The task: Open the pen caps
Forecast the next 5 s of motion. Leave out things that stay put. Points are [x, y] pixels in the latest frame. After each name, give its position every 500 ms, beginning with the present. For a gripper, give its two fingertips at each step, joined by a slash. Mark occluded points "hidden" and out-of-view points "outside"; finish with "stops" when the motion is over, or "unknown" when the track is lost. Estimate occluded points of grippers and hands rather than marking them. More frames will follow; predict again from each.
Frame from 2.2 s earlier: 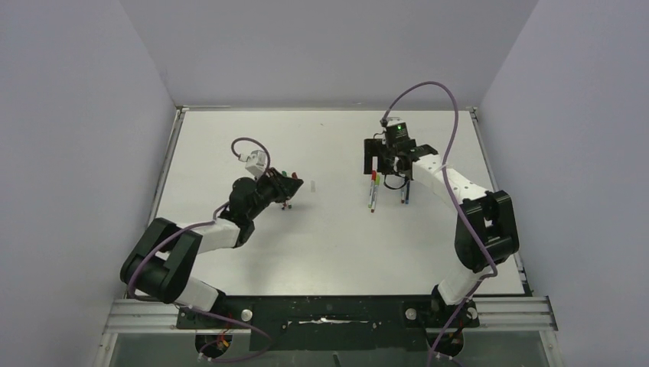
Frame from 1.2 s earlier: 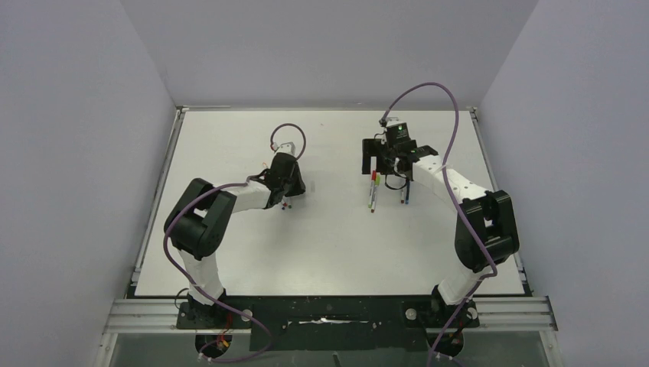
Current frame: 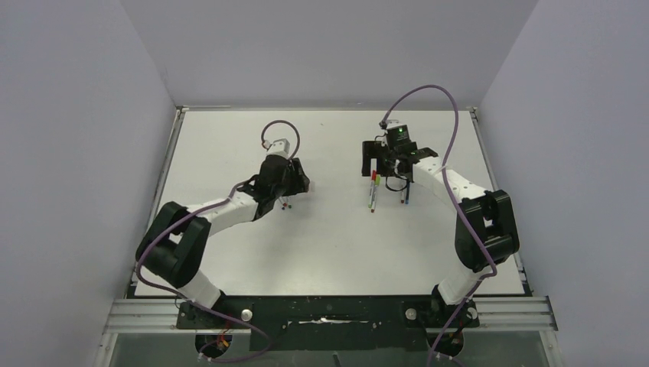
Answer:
lime green pen cap: [377, 179] [377, 179] hidden hidden hidden hidden hidden hidden hidden hidden [352, 167]
left gripper: [300, 189]/[309, 187] [303, 190]/[313, 197] stops
right gripper: [365, 175]/[379, 175] [369, 177]/[384, 177] [375, 182]/[387, 182] [376, 190]/[386, 190] [371, 190]/[381, 190] [369, 190]/[380, 190] [369, 192]/[382, 192] [371, 194]/[383, 194] [375, 196]/[383, 196] [368, 193]/[373, 195] [357, 189]/[360, 193]

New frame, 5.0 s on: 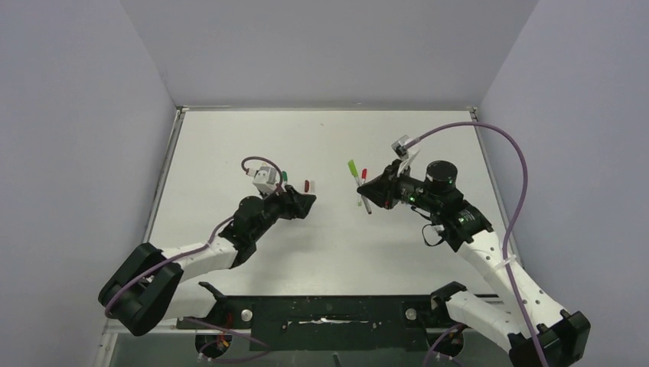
lime green pen cap: [352, 167] [334, 178] [317, 188] [311, 191] [306, 194] [303, 196] [306, 196] [308, 196] [310, 197] [308, 196] [305, 195]
white barrel of lime green pen: [362, 193] [344, 200] [327, 208] [323, 211] [319, 214] [316, 216] [315, 217] [317, 218] [318, 218] [316, 217] [316, 227]
left gripper: [303, 191]/[316, 198] [305, 191]/[317, 199] [306, 192]/[318, 200] [306, 193]/[318, 200] stops
right gripper: [357, 189]/[360, 193] [340, 197]/[343, 201] [323, 206]/[326, 210] [318, 208]/[321, 213] [314, 211]/[317, 215] [311, 214]/[314, 217] [311, 215]/[314, 218] [311, 216]/[317, 221] [311, 215]/[317, 221] [307, 214]/[313, 219] [308, 225]/[313, 229]

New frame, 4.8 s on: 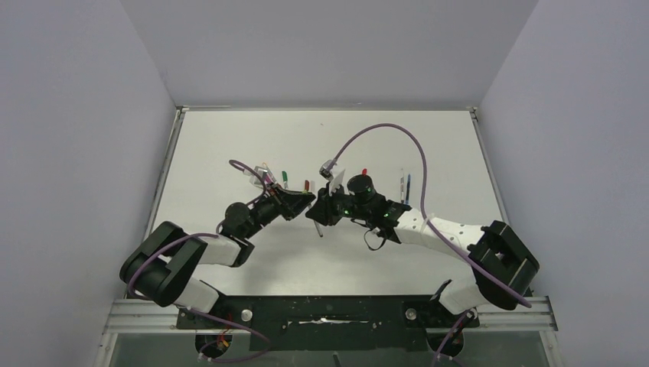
white barrel of lime green pen: [313, 217] [319, 239] [325, 263] [337, 222] hidden [396, 185] stops
left gripper: [312, 194]/[315, 197] [310, 194]/[313, 197] [307, 193]/[310, 196] [305, 190]/[308, 193] [305, 190]/[308, 193] [305, 190]/[308, 193] [305, 190]/[308, 193] [305, 190]/[308, 193] [306, 186]/[309, 189] [310, 174]/[313, 177] [318, 184]/[322, 185]
right gripper: [305, 214]/[310, 218] [311, 237]/[316, 241] [318, 262]/[322, 266] [330, 219]/[335, 223] [377, 184]/[382, 186] [390, 179]/[396, 180] [391, 183]/[397, 183] [389, 184]/[399, 184] [383, 182]/[397, 182] [375, 173]/[390, 173] [372, 174]/[387, 174]

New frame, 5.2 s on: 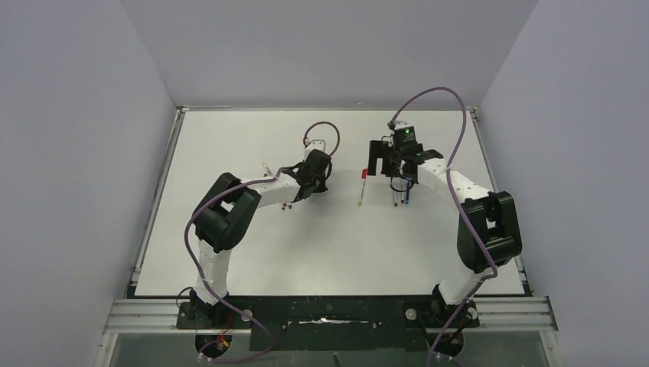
bright red pen cap: [364, 173] [364, 173] [364, 173] hidden [364, 173] hidden hidden hidden [344, 171] [328, 173] [319, 175]
white barrel of red pen: [361, 191] [361, 191] [361, 191] [361, 191] [361, 191] [361, 191] [362, 191] [362, 191] [350, 191] [337, 193] [329, 195]
left gripper: [322, 189]/[327, 189] [317, 189]/[325, 189] [308, 186]/[319, 186] [304, 195]/[316, 195] [304, 203]/[315, 205] [304, 202]/[315, 204] [305, 201]/[316, 203] [305, 198]/[316, 202] [304, 190]/[314, 196] stops
right gripper: [371, 174]/[385, 174] [371, 175]/[385, 175] [370, 175]/[385, 175] [365, 183]/[379, 183] [357, 184]/[371, 184] [355, 187]/[367, 187] [357, 190]/[366, 190] [359, 190]/[364, 191] [346, 188]/[350, 191] [333, 190]/[336, 193] [325, 193]/[328, 196]

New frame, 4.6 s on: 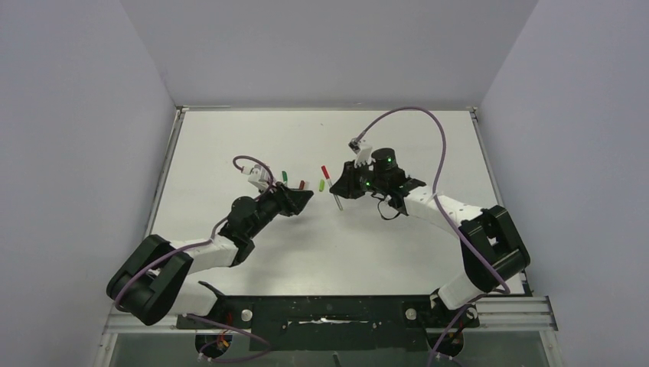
bright red pen cap: [324, 172] [317, 176] [310, 179] [302, 184] [298, 188] [299, 189] [299, 189] [303, 191] [302, 191] [304, 200] [300, 196]
white barrel of red pen: [334, 193] [328, 196] [322, 200] [315, 205] [311, 209] [311, 209] [311, 210] [315, 212] [314, 212] [318, 225] [327, 240]
right gripper: [330, 190]/[333, 193] [324, 193]/[327, 196] [318, 197]/[321, 200] [311, 203]/[314, 206] [307, 208]/[310, 211] [308, 208]/[311, 211] [306, 210]/[320, 218] [307, 209]/[316, 214] [305, 208]/[311, 212] [310, 222]/[315, 226] [319, 238]/[324, 242]

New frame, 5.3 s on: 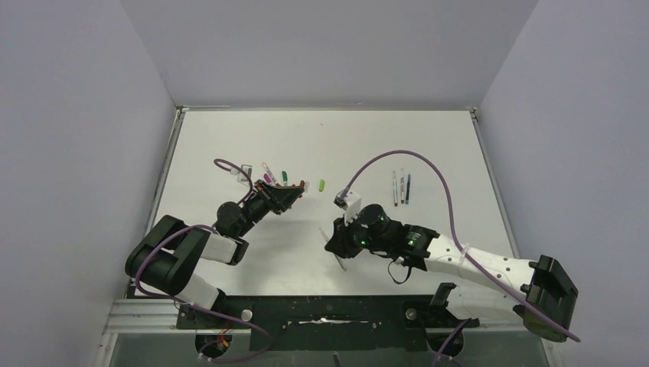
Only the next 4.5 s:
white barrel of red pen: [333, 248] [350, 225] [370, 205] [386, 191] stops
left gripper: [301, 187]/[303, 190] [301, 187]/[303, 190] [301, 187]/[303, 190] [301, 187]/[303, 190] [301, 186]/[303, 189] [307, 178]/[310, 181] [312, 181]/[315, 181] stops
right gripper: [324, 246]/[330, 250] [344, 222]/[349, 225] [365, 203]/[371, 204] [382, 189]/[388, 189] [376, 187]/[389, 187] [361, 179]/[376, 179] [358, 181]/[373, 180] stops

